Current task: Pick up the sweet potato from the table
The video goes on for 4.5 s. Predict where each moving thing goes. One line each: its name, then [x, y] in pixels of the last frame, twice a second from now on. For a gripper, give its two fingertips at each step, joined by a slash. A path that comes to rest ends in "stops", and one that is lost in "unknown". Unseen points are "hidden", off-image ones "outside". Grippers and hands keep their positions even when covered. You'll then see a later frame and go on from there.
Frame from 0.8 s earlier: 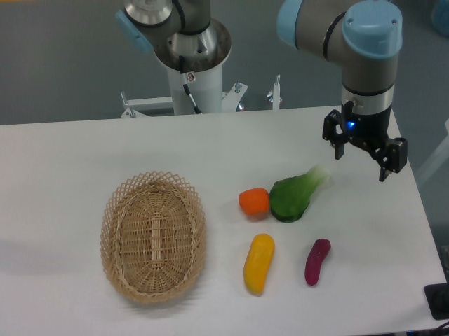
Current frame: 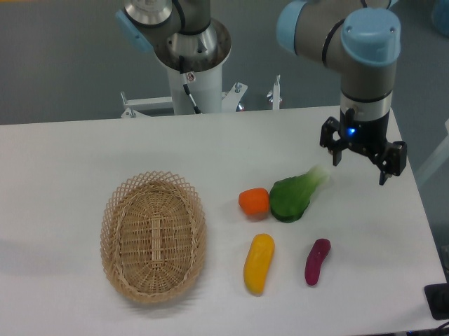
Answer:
purple sweet potato: [316, 261] [316, 261] [316, 261] [316, 261] [316, 261] [317, 262] [320, 254] [325, 243] [325, 209] [329, 190]
gripper: [380, 179]/[339, 159] [374, 210]/[328, 204] [362, 250]/[322, 237] [349, 254]/[312, 239] [339, 253]/[303, 238] [328, 261]/[308, 253] [329, 259]/[317, 254] [340, 248]/[327, 243] [331, 205]/[318, 199] [340, 186]/[327, 179]

